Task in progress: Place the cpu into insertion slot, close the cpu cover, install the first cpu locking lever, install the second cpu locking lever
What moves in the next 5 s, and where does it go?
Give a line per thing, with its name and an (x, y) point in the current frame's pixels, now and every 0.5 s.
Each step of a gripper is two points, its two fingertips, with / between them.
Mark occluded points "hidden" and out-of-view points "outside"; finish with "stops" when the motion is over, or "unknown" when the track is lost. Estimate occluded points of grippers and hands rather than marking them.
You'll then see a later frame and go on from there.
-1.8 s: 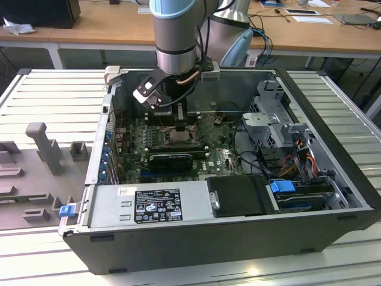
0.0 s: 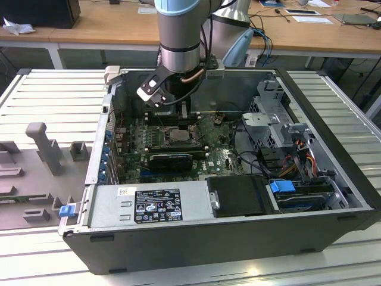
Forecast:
gripper: (185, 136)/(185, 136) (185, 136)/(185, 136) (186, 135)/(186, 135) (186, 132)/(186, 132) (188, 131)/(188, 131) (190, 131)/(190, 131) (191, 130)/(191, 130) (195, 130)/(195, 130) (196, 128)/(196, 127) (206, 126)/(206, 126) (213, 125)/(213, 125)

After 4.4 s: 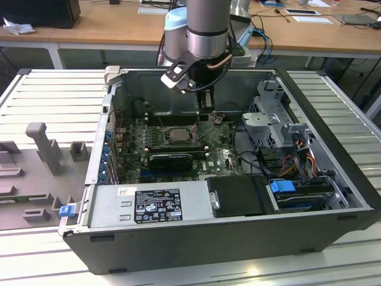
gripper: (204, 127)/(204, 127) (212, 125)/(212, 125) (217, 125)/(217, 125) (221, 125)/(221, 125) (223, 126)/(223, 126) (221, 128)/(221, 128) (218, 128)/(218, 128) (215, 128)/(215, 128) (214, 128)/(214, 128) (213, 128)/(213, 128) (211, 128)/(211, 128)

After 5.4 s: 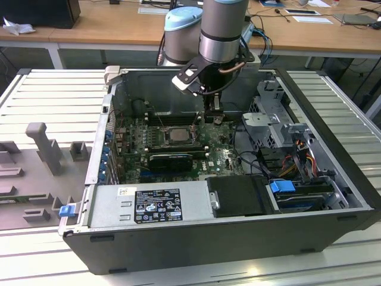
metal CPU cover: (198, 123) (198, 123) (191, 125) (183, 128) (181, 133) stops
gripper: (210, 128)/(210, 128) (208, 129)/(208, 128) (204, 129)/(204, 129) (198, 129)/(198, 129) (194, 130)/(194, 130) (191, 133)/(191, 133) (182, 134)/(182, 134) (180, 134)/(180, 134) (179, 134)/(179, 134) (179, 130)/(179, 130) (179, 126)/(179, 126)

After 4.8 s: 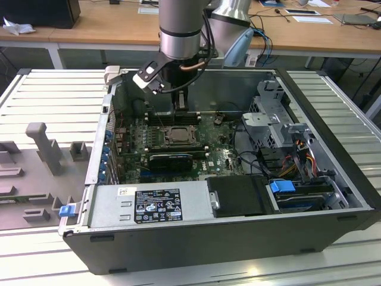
gripper: (179, 128)/(179, 127) (179, 124)/(179, 124) (179, 118)/(179, 118) (180, 111)/(180, 111) (179, 111)/(179, 111) (179, 113)/(179, 113) (178, 115)/(178, 115) stops

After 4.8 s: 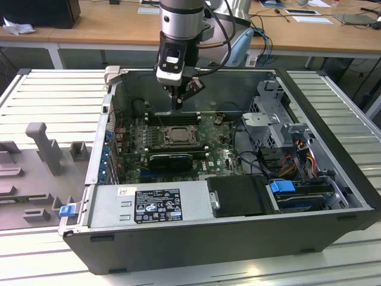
gripper: (177, 116)/(177, 116) (177, 117)/(177, 117) (177, 118)/(177, 118) (177, 119)/(177, 119) (177, 120)/(177, 120) (177, 120)/(177, 120) (177, 121)/(177, 121) (177, 122)/(176, 122) (172, 122)/(171, 122) (159, 124)/(159, 124) (152, 126)/(152, 126)

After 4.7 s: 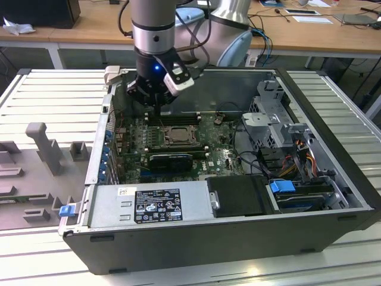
metal CPU locking lever: (158, 117) (158, 117) (158, 117) (158, 117) (163, 118) (167, 119) (171, 121) (176, 122) stops
gripper: (157, 125)/(156, 125) (150, 126)/(150, 126) (149, 125)/(149, 125) (149, 121)/(149, 121) (155, 119)/(155, 119) (167, 119)/(167, 119) (172, 118)/(172, 118) (174, 121)/(174, 121) (175, 124)/(174, 124) stops

